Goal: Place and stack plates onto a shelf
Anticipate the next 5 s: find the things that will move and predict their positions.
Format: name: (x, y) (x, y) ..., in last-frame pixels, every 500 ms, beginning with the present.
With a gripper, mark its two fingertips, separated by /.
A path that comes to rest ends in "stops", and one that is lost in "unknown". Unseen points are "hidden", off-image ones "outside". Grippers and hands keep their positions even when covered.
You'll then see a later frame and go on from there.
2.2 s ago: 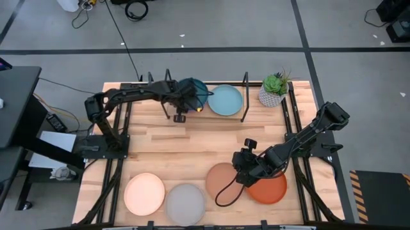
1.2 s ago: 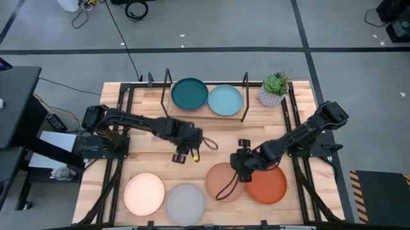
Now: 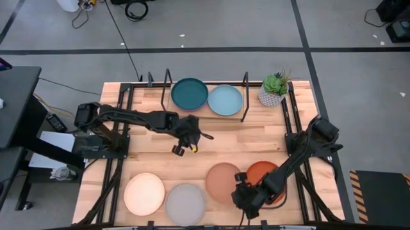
salmon plate: (225, 183) (229, 179) (226, 161) (218, 135) (217, 114) (226, 98) stops
robot's left gripper: (197, 137)/(195, 143) (197, 135)/(194, 141) (197, 145)/(195, 151) (195, 157)/(194, 164) (194, 162)/(193, 169) stops
robot's right gripper: (237, 201)/(234, 194) (240, 197)/(239, 194) (236, 187)/(236, 186) (226, 154)/(225, 153) (222, 129)/(222, 128) (228, 114)/(228, 114) (225, 117)/(225, 114) (225, 113)/(225, 110) (224, 114)/(224, 111) (221, 117)/(222, 114) (224, 114)/(224, 111)

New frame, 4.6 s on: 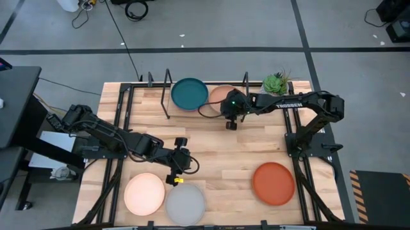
gray plate: (185, 204) (185, 204) (185, 204) (185, 204) (185, 204) (186, 203) (188, 194) (188, 174) (192, 153) (208, 130) (220, 112)
robot's left gripper: (192, 161)/(191, 167) (192, 161)/(191, 167) (185, 173)/(183, 180) (177, 200)/(175, 206) (172, 217)/(171, 224) (172, 214)/(170, 221) (174, 203)/(172, 209) (176, 196)/(175, 196) (185, 168)/(184, 169) (198, 147)/(197, 147) (211, 123)/(211, 123)
robot's right gripper: (221, 115)/(222, 112) (223, 112)/(223, 109) (221, 135)/(221, 132) (220, 139)/(220, 135) (210, 127)/(210, 123) (209, 123)/(209, 119) (210, 124)/(210, 120) (213, 132)/(213, 129) (221, 145)/(221, 141) (228, 157)/(228, 154) (230, 163)/(231, 159)

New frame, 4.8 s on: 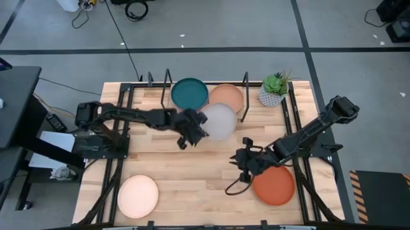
gray plate: (218, 121) (223, 98) (226, 95) stops
red-orange plate: (273, 183) (273, 183) (273, 183) (273, 183) (273, 183) (273, 183) (273, 183) (273, 183) (273, 183) (272, 183) (256, 177)
robot's left gripper: (205, 135)/(205, 135) (216, 114)/(216, 114) (221, 107)/(221, 107) (222, 106)/(221, 109) (220, 104)/(219, 108) (218, 102)/(218, 106) (218, 111)/(217, 115) (207, 140)/(205, 143) (202, 152)/(200, 155) (203, 156)/(200, 159) (211, 165)/(208, 168)
robot's right gripper: (230, 162)/(230, 158) (230, 162)/(231, 158) (231, 161)/(231, 158) (231, 161)/(231, 158) (231, 161)/(232, 157) (231, 161)/(231, 157) (231, 161)/(232, 157) (251, 170)/(250, 166) (260, 169)/(259, 162) (260, 167)/(260, 165) (256, 160)/(256, 160)

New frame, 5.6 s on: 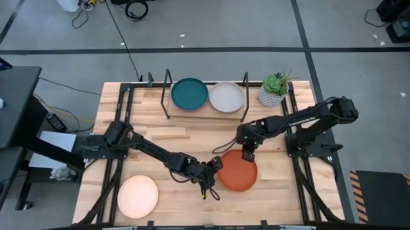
red-orange plate: (237, 170) (236, 168) (232, 163) (219, 137) (203, 107) (195, 92) (192, 91) (191, 92) stops
robot's left gripper: (219, 168)/(216, 170) (220, 168)/(218, 169) (217, 169)/(216, 170) (205, 145)/(204, 146) (194, 119)/(194, 120) (189, 102)/(189, 104) (188, 100)/(186, 106) (197, 88)/(198, 93) (199, 113)/(198, 118) (181, 154)/(181, 160) (167, 183)/(170, 188)
robot's right gripper: (242, 152)/(242, 152) (240, 151)/(240, 151) (237, 150)/(237, 146) (243, 142)/(244, 137) (246, 148)/(248, 143) (246, 150)/(247, 146) (246, 150)/(247, 146) (246, 149)/(247, 145) (243, 151)/(244, 146) (235, 150)/(235, 144) (230, 134)/(230, 129)

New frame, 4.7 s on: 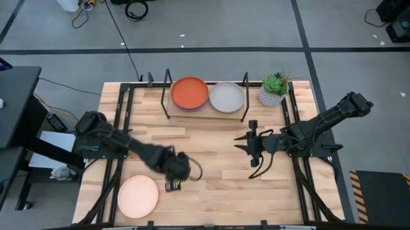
pale pink plate: (138, 197) (138, 197) (138, 197) (138, 197) (137, 196) (154, 183) (172, 158) (191, 133) (209, 109) (223, 97) (227, 93)
robot's left gripper: (176, 168)/(177, 175) (163, 190)/(166, 195) (157, 200)/(161, 204) (154, 202)/(159, 205) (151, 204)/(155, 206) (162, 201)/(162, 201) (170, 175)/(170, 176) (178, 148)/(178, 148) (196, 124)/(195, 124) (211, 110)/(211, 110) (217, 108)/(216, 108)
robot's right gripper: (234, 145)/(234, 140) (226, 127)/(226, 122) (215, 118)/(215, 113) (208, 116)/(209, 112) (208, 116)/(208, 112) (209, 121)/(209, 116) (215, 135)/(214, 131) (224, 153)/(224, 148) (230, 166)/(230, 162) (234, 172)/(234, 168) (235, 171)/(235, 167)

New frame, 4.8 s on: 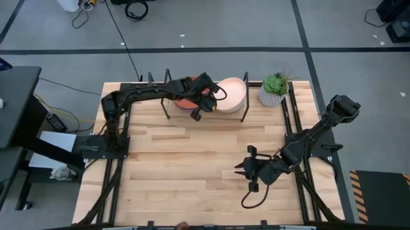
robot's left gripper: (216, 108)/(215, 108) (214, 107)/(214, 107) (215, 106)/(213, 109) (219, 103)/(218, 106) (221, 105)/(221, 107) (220, 109)/(220, 111) (211, 122)/(211, 122) (195, 120)/(195, 121) (180, 124)/(180, 124) (169, 129)/(169, 129) (162, 129)/(162, 129)
robot's right gripper: (235, 172)/(235, 168) (235, 171)/(235, 166) (235, 170)/(235, 166) (235, 170)/(236, 165) (235, 170)/(235, 165) (236, 164)/(237, 161) (242, 149)/(242, 149) (248, 136)/(248, 136) (254, 127)/(254, 127) stops

